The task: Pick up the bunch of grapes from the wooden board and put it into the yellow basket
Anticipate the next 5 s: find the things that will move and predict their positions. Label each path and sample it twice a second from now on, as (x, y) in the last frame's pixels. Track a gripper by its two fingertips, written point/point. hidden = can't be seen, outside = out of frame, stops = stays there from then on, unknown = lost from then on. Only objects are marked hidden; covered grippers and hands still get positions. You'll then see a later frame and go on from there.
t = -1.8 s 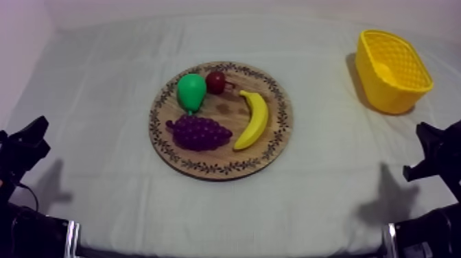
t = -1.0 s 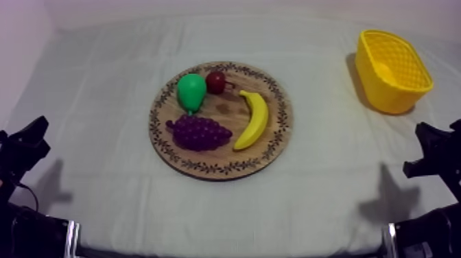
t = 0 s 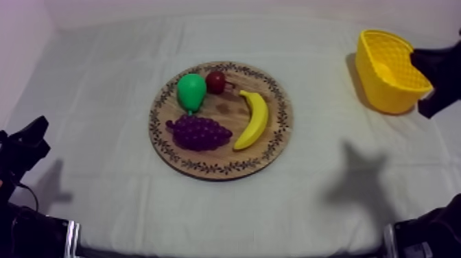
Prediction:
robot's right gripper: (415, 57)/(415, 57) (361, 16)/(362, 15) (287, 1)/(287, 0) (224, 31)/(224, 30) (200, 61)/(200, 60) (191, 82)/(194, 75) (192, 101)/(204, 54) (197, 113)/(209, 62) (201, 138)/(208, 92) (198, 152)/(205, 108) (199, 142)/(204, 113)

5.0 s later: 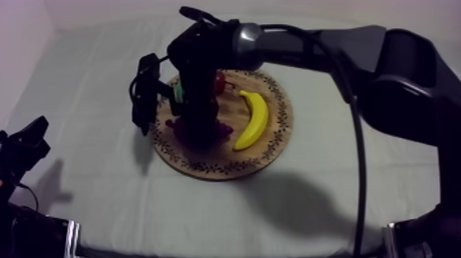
purple grape bunch: (200, 131) (218, 89) (278, 11) (326, 20) (375, 29) (410, 39) (392, 53) (385, 66) (385, 71) stops
robot's right gripper: (199, 142)/(204, 113) (221, 102)/(227, 71) (275, 20)/outside outside (399, 4)/(425, 3) (401, 43)/(424, 41) (380, 50)/(409, 49) (391, 38)/(425, 37) (418, 38)/(450, 35) (429, 73)/(453, 68) (426, 109)/(437, 106)

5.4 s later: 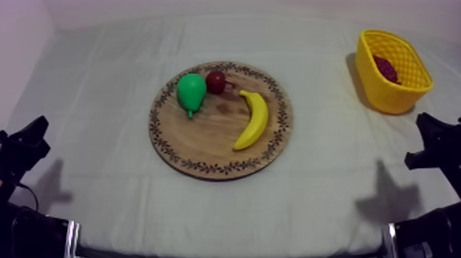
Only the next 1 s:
robot's right gripper: (423, 121)/(424, 121) (419, 130)/(420, 130) (419, 131)/(420, 130)

